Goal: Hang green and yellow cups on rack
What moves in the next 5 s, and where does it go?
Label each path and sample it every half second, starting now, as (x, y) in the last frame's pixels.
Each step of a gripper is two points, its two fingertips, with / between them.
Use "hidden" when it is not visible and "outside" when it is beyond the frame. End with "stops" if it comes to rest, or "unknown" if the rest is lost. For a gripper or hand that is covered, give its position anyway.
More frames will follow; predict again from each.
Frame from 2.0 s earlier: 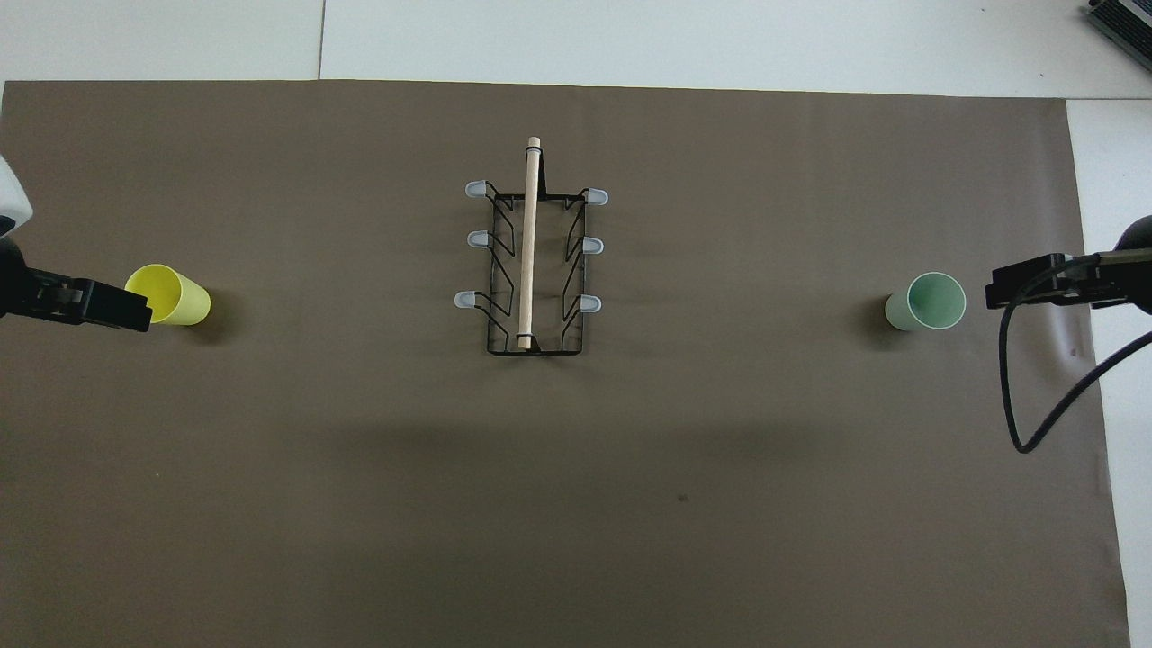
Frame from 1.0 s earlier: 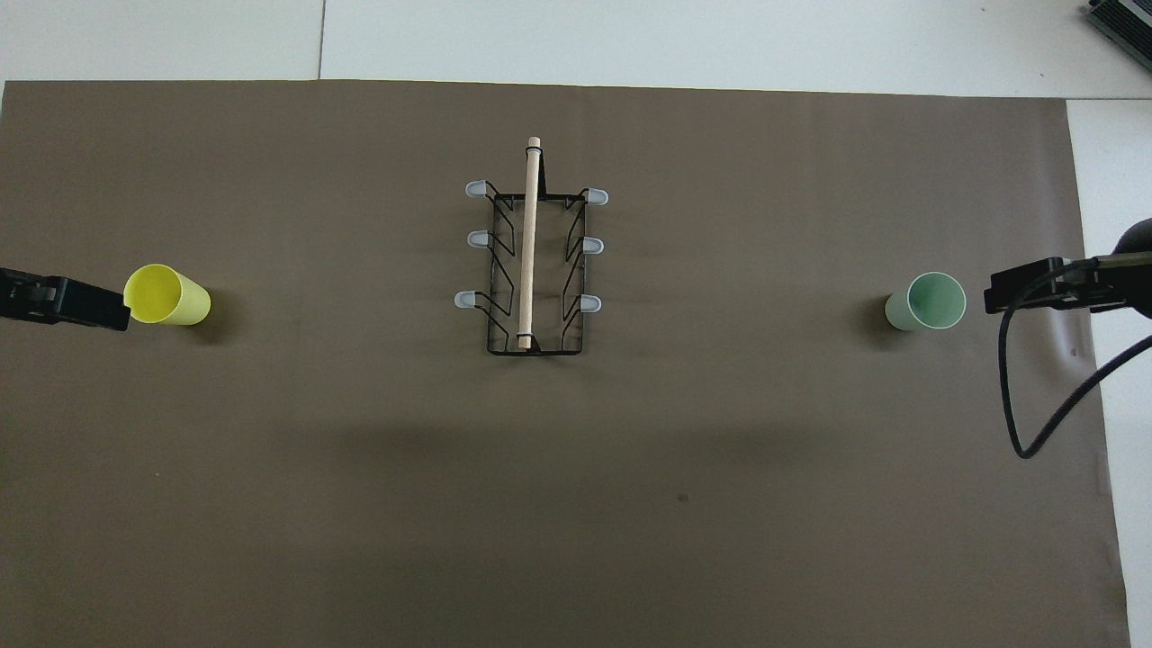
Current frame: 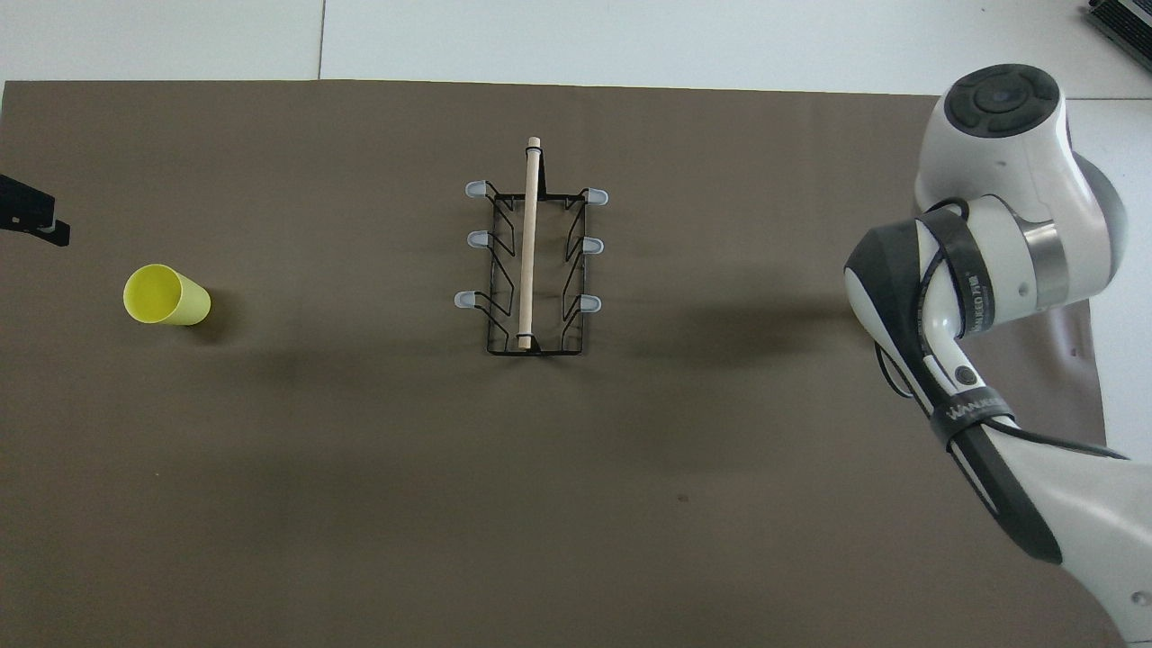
pale green cup: hidden hidden (925, 302) (925, 302) (925, 302) (928, 300) (930, 300) (936, 301) (939, 277) (921, 274) (876, 274)
robot's left gripper: (56, 236)/outside (40, 219)/outside (49, 237)/(7, 300) (57, 258)/(48, 331) (69, 278)/(81, 344) (90, 305)/(115, 364) (127, 302)/(158, 356) (147, 283)/(184, 333) (164, 276)/(204, 324) (171, 277)/(209, 323) (184, 278)/(212, 311)
robot's right gripper: (977, 250)/(912, 292) (909, 246)/(893, 314) (902, 272)/(909, 336) (894, 268)/(910, 329) (899, 267)/(915, 327) (914, 262)/(929, 324) (925, 269)/(937, 329) (930, 275)/(939, 320) (932, 250)/(929, 296) (954, 252)/(938, 303) (900, 261)/(878, 309)

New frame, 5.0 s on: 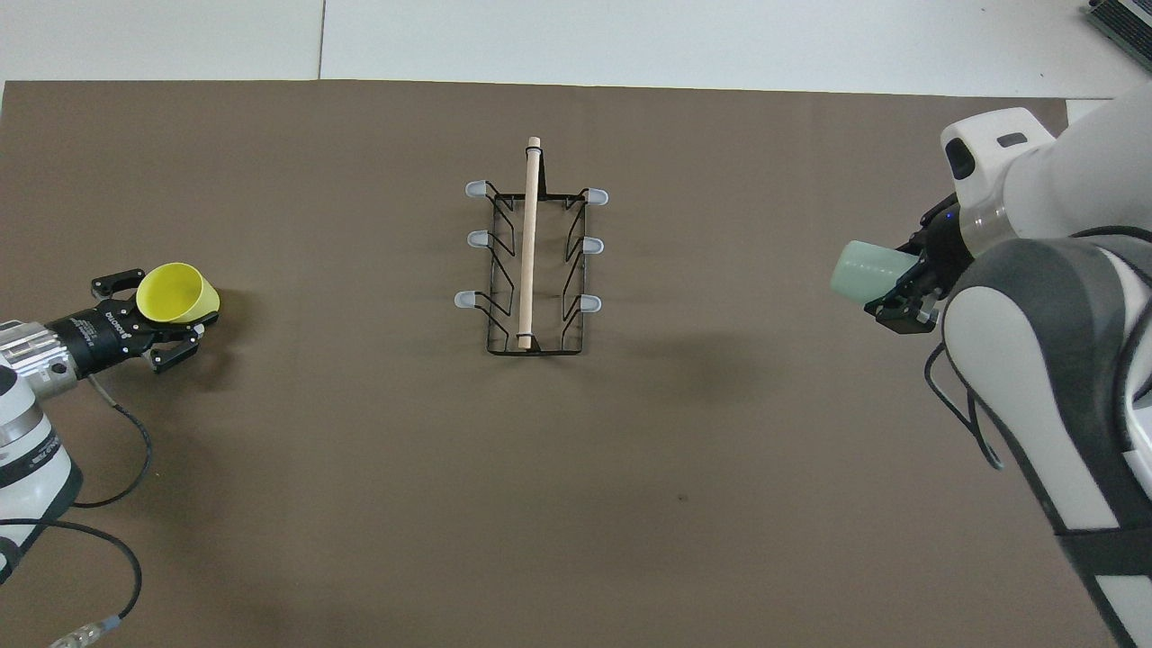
yellow cup: (178, 293) (165, 280) (141, 265) (129, 262) (105, 260) (81, 256) (63, 261) (133, 259) (201, 252) (249, 259) (261, 267)
pale green cup: (875, 274) (810, 239) (726, 246) (678, 265) (618, 279) (591, 290) (587, 291) (587, 297) (584, 310) stops
robot's left gripper: (184, 277)/(212, 311) (167, 257)/(197, 292) (149, 244)/(176, 284) (131, 237)/(156, 281) (113, 234)/(133, 282) (87, 228)/(104, 279) (70, 230)/(81, 285) (125, 229)/(125, 285) (188, 209)/(178, 265) (229, 220)/(217, 278) (272, 243)/(256, 303)
robot's right gripper: (898, 261)/(876, 308) (800, 220)/(775, 260) (730, 233)/(707, 273) (649, 257)/(623, 296) (620, 263)/(593, 299) (597, 277)/(570, 313) (592, 276)/(566, 313) (593, 280)/(566, 316) (609, 269)/(571, 324) (670, 236)/(627, 293) (797, 213)/(761, 278)

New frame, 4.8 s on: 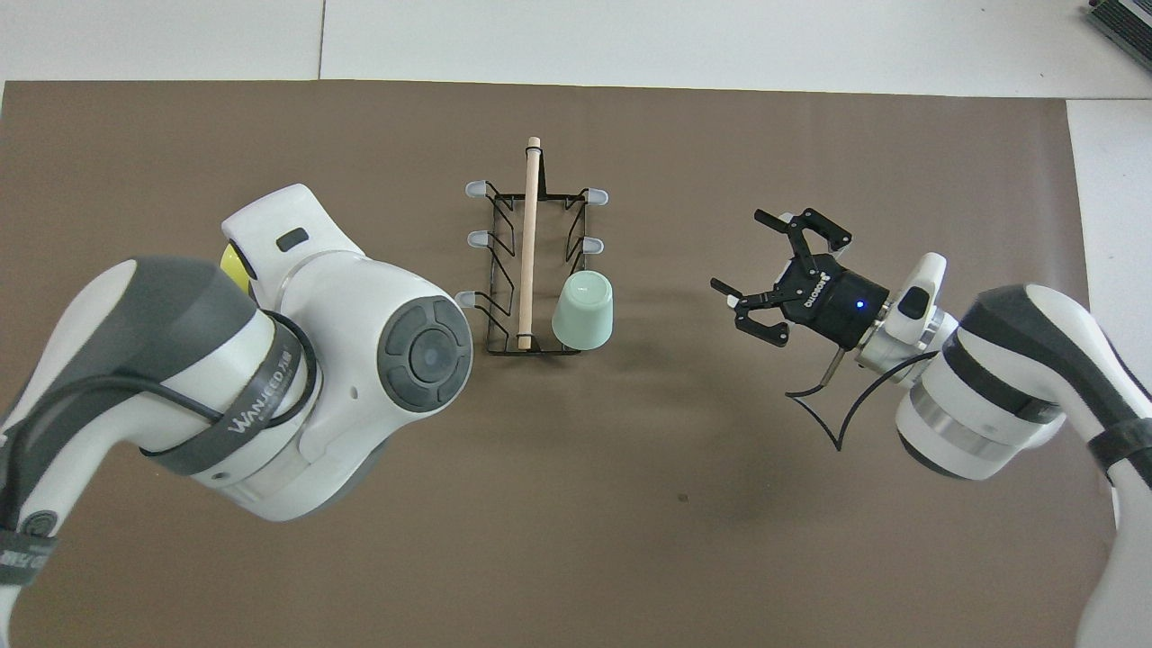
yellow cup: (254, 266) (275, 268) (338, 265) (387, 265) (410, 275) (425, 284) (438, 292) (461, 302) (473, 306) hidden hidden
robot's left gripper: (258, 234)/(243, 293) (273, 236)/(256, 299) (334, 228)/(312, 285) (386, 230)/(362, 283) (401, 241)/(378, 290) (424, 251)/(399, 300) (437, 260)/(412, 308) (456, 266)/(422, 332) (468, 283)/(432, 355) (421, 272)/(377, 348) (387, 272)/(335, 334)
robot's right gripper: (754, 217)/(714, 280) (866, 216)/(837, 284) (977, 204)/(942, 270) (1028, 201)/(972, 260) (996, 234)/(927, 280) (1008, 295)/(917, 322) (1050, 329)/(957, 337) (1046, 329)/(953, 338) (1061, 313)/(968, 319) (1091, 310)/(995, 320) (1092, 310)/(995, 320)

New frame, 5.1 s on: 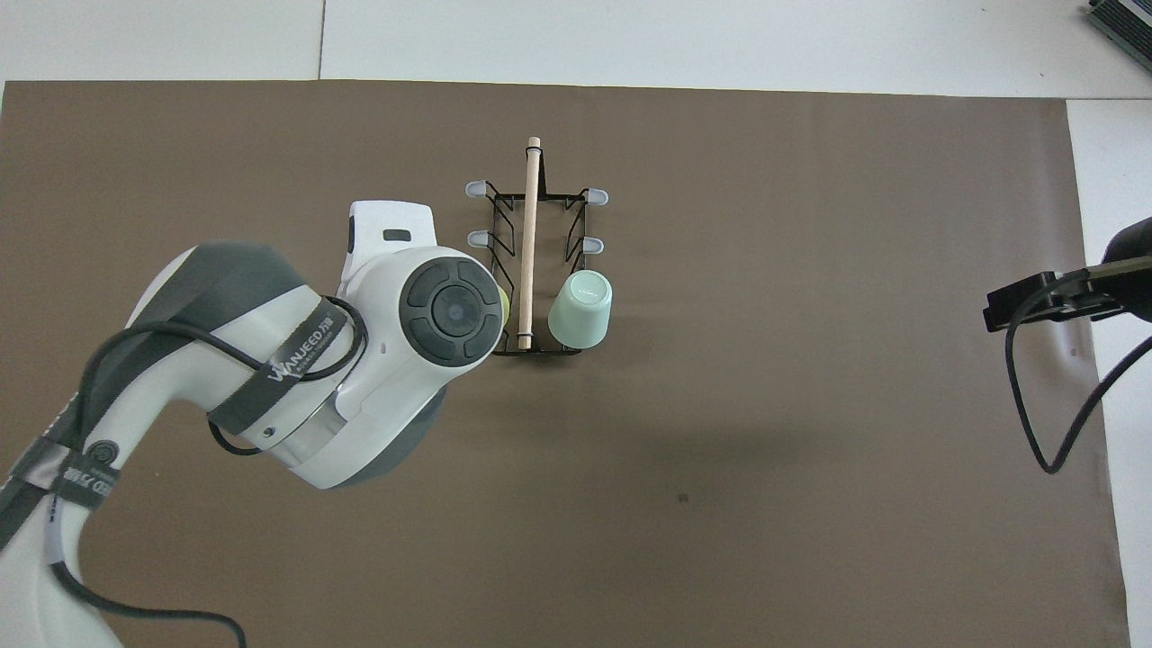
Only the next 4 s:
robot's left gripper: (381, 275)/(325, 331) (335, 277)/(263, 314) (293, 282)/(214, 311) (244, 291)/(160, 302) (178, 293)/(96, 295) (148, 278)/(58, 278) (94, 295)/outside (95, 297)/outside (107, 294)/(9, 283)

